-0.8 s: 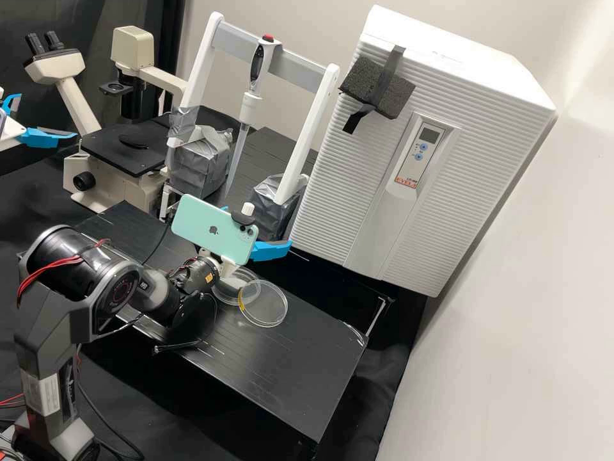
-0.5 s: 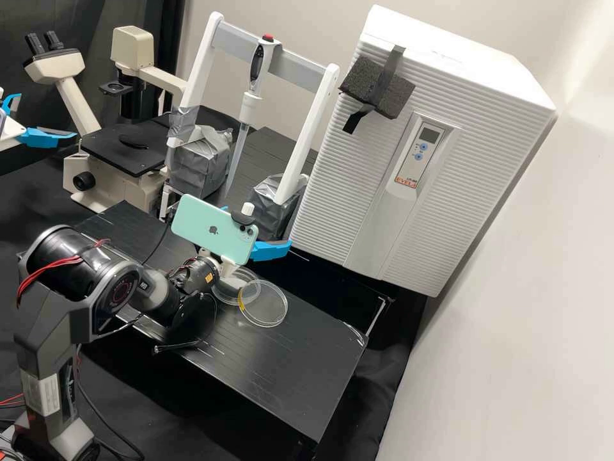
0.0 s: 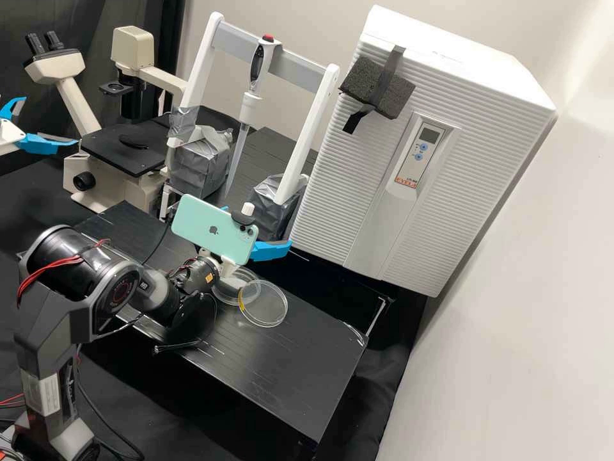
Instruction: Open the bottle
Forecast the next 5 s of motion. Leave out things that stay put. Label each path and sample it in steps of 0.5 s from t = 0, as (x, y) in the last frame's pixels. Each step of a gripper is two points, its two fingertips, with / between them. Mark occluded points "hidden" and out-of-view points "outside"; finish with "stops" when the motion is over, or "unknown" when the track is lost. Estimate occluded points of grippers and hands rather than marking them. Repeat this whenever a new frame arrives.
robot's left gripper: (73, 147)/(10, 104) (70, 177)/(35, 128) (78, 206)/(57, 154) (82, 204)/(55, 158) stops
robot's right gripper: (291, 245)/(222, 206) (291, 245)/(222, 206) (291, 245)/(222, 206) (291, 245)/(222, 206) (285, 240)/(213, 200) (247, 225)/(168, 196) (250, 227)/(174, 197) (225, 216)/(205, 208) stops

